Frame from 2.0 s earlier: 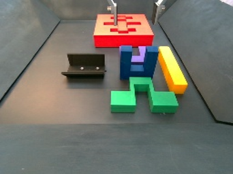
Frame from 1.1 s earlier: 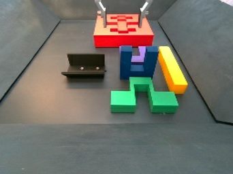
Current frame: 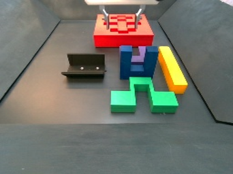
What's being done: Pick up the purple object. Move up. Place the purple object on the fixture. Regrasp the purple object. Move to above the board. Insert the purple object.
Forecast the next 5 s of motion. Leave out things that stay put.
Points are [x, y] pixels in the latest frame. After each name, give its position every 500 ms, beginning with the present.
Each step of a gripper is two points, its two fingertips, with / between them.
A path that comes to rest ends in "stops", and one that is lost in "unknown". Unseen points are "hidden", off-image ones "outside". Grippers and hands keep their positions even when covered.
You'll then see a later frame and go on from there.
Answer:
gripper: [108, 28]/[133, 28] [108, 38]/[132, 38] [110, 38]/[132, 39] [109, 41]/[132, 41] [111, 46]/[133, 46] [111, 47]/[133, 47] [110, 49]/[131, 49] [110, 51]/[132, 50] [111, 52]/[132, 52] [117, 51]/[126, 51] [115, 51]/[125, 51]

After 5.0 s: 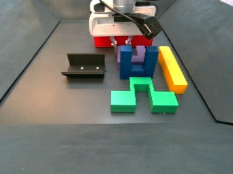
purple U-shaped block: [131, 57] [131, 55] [131, 49] [132, 43] [123, 35] [108, 28] [97, 24] [87, 19] [79, 14] [80, 9] [84, 16]
gripper: [115, 51]/[125, 51] [115, 50]/[125, 50] [114, 46]/[124, 46] [114, 36]/[124, 36] [106, 25]/[116, 27] [93, 15]/[104, 18] [81, 10]/[92, 13] outside/[79, 2] outside/[74, 1] outside [63, 7]/[75, 5]

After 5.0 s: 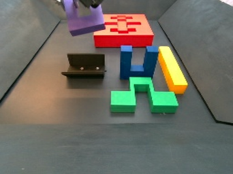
purple U-shaped block: [84, 16] [80, 10] [76, 4] [73, 6] [75, 21] [77, 36] [80, 46] [83, 52] [84, 54] [84, 56] [84, 57]
gripper: [63, 7]/[75, 5] [59, 8]/[72, 4] outside outside [53, 8]/[66, 8] [58, 26]/[70, 26] [61, 35]/[73, 35] [64, 41]/[75, 41] [65, 43]/[76, 42] [63, 43]/[75, 42] [54, 40]/[81, 39]

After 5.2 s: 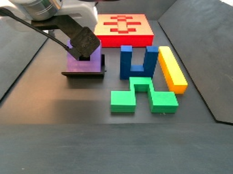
gripper: [53, 37]/[80, 36] [55, 37]/[81, 35] [56, 36]/[82, 33] [59, 33]/[84, 31] [63, 30]/[88, 29] [60, 30]/[85, 31] [52, 31]/[79, 32] [53, 32]/[81, 33] [58, 40]/[85, 41] [61, 45]/[87, 46] [62, 48]/[88, 49]

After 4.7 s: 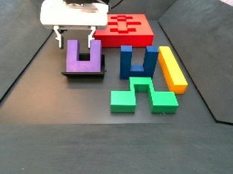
purple U-shaped block: [84, 57] [86, 56] [85, 56] [83, 56] [78, 43] [70, 13] hidden hidden hidden hidden hidden
gripper: [61, 48]/[88, 48] [69, 48]/[81, 48] [67, 48]/[79, 48] [65, 47]/[77, 47] [62, 45]/[74, 45] outside outside outside outside outside outside

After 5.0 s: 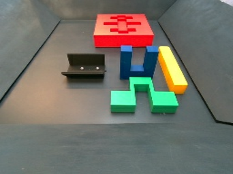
purple U-shaped block: hidden hidden hidden hidden [121, 0] [122, 2] [122, 6] [122, 8] [122, 8] [122, 9] [123, 12]
gripper: outside outside outside outside outside outside outside outside outside outside [110, 3]/[118, 4]

